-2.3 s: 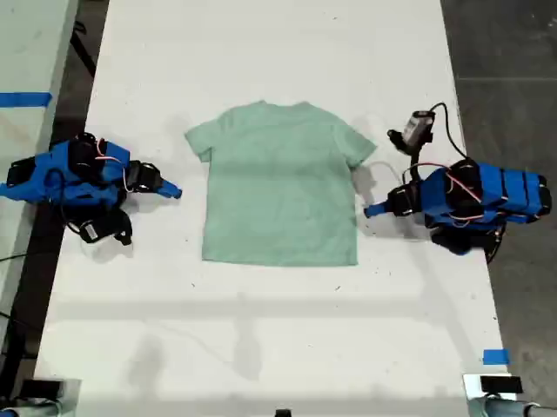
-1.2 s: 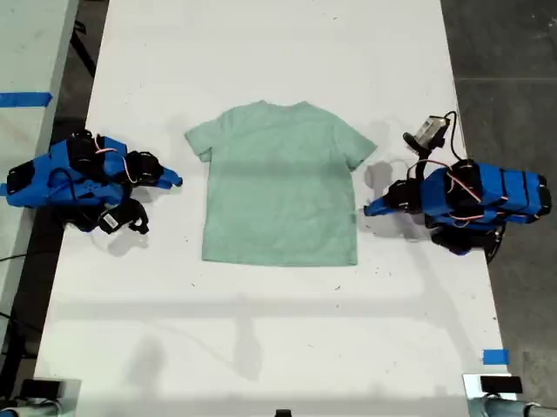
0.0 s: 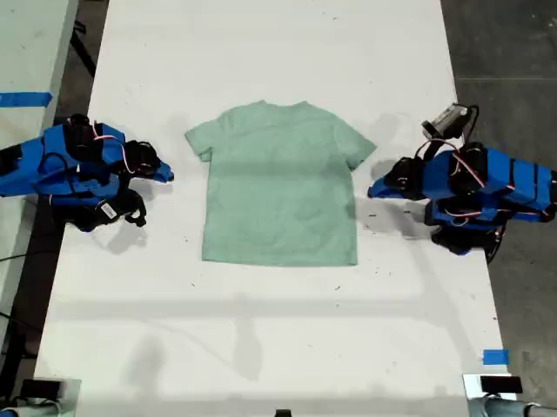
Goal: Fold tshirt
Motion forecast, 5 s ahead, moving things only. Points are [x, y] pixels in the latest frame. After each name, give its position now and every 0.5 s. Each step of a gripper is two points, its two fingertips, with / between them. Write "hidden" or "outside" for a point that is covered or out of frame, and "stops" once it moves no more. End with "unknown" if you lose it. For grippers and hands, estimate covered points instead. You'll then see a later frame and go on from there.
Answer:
left gripper: [173, 176]/[167, 181] [184, 137]/[178, 141] [185, 120]/[178, 123] [190, 127]/[183, 131] [193, 129]/[187, 133] [194, 130]/[187, 134] [194, 131]/[187, 135] [195, 133]/[188, 135] [229, 128]/[190, 132] [223, 131]/[197, 134] [218, 133]/[203, 136]
right gripper: [368, 193]/[372, 196] [379, 148]/[383, 150] [365, 119]/[393, 127] [352, 144]/[384, 149] [361, 146]/[366, 148] [329, 145]/[334, 146] [298, 143]/[302, 145] [272, 137]/[306, 140] [310, 148]/[344, 150] [317, 150]/[350, 153] [324, 152]/[357, 155]

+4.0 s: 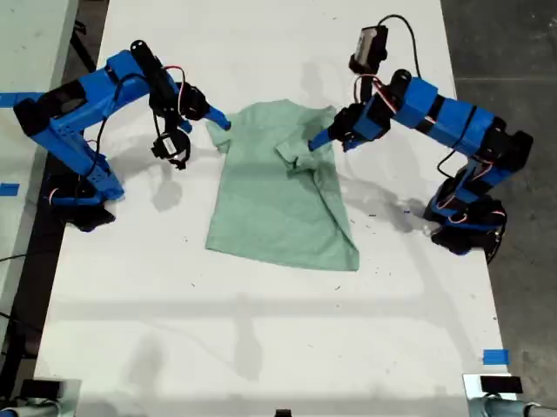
light green t-shirt: [281, 189] [276, 185] [270, 182] [266, 178] [266, 176] [267, 177] [268, 177] [268, 177] [268, 177] [276, 179] [272, 179]
left gripper: [229, 128]/[190, 132] [223, 131]/[197, 134] [218, 133]/[203, 136] [219, 131]/[214, 134] [236, 118]/[230, 122] [213, 145]/[207, 148] [190, 172]/[184, 173] [184, 189]/[169, 189] [189, 191]/[169, 190] stops
right gripper: [310, 148]/[344, 150] [317, 150]/[350, 153] [324, 152]/[357, 155] [330, 154]/[363, 157] [335, 156]/[366, 160] [350, 170]/[370, 174] [364, 185]/[374, 188] [353, 199]/[373, 200] [325, 215]/[354, 211] [337, 218]/[346, 218] [310, 216]/[314, 217]

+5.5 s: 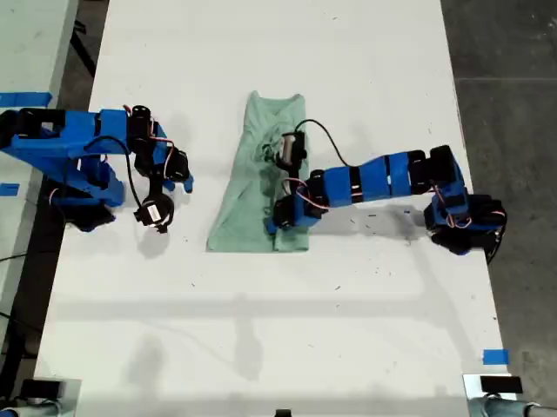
left gripper: [190, 192]/[171, 190] [198, 193]/[177, 191] [202, 201]/[187, 200] [206, 210]/[198, 209] [227, 211]/[221, 211] [255, 214]/[249, 214] [258, 217]/[230, 203] [205, 195]/[164, 194] [207, 204]/[166, 201] [224, 217]/[188, 212] [253, 232]/[230, 227]
right gripper: [269, 230]/[285, 228] [272, 226]/[308, 218] [282, 226]/[319, 218] [292, 225]/[329, 219] [299, 224]/[336, 218] [307, 220]/[343, 216] [319, 219]/[355, 215] [355, 211]/[384, 214] [342, 215]/[373, 216] [314, 227]/[344, 224] [275, 247]/[294, 239]

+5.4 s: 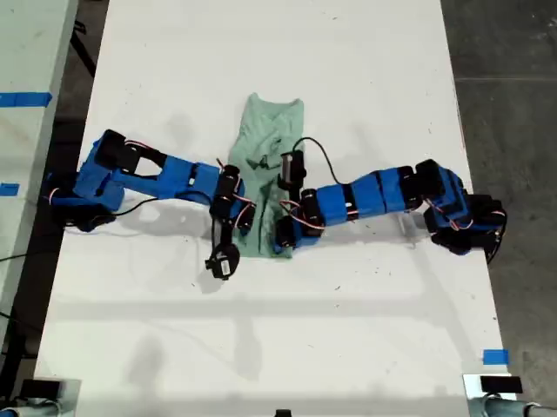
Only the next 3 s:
light green t-shirt: [266, 177] [271, 196] [277, 214] [280, 196] [283, 168] stops
left gripper: [244, 234]/[238, 233] [248, 248]/[243, 248] [253, 262]/[248, 264] [261, 217]/[255, 219] [269, 157]/[262, 159] [241, 163]/[228, 164] [198, 172]/[189, 173]
right gripper: [276, 249]/[281, 249] [287, 259]/[291, 260] [297, 269]/[302, 271] [304, 225]/[309, 227] [311, 168]/[315, 169] [332, 178]/[342, 180] [358, 187]/[374, 189]

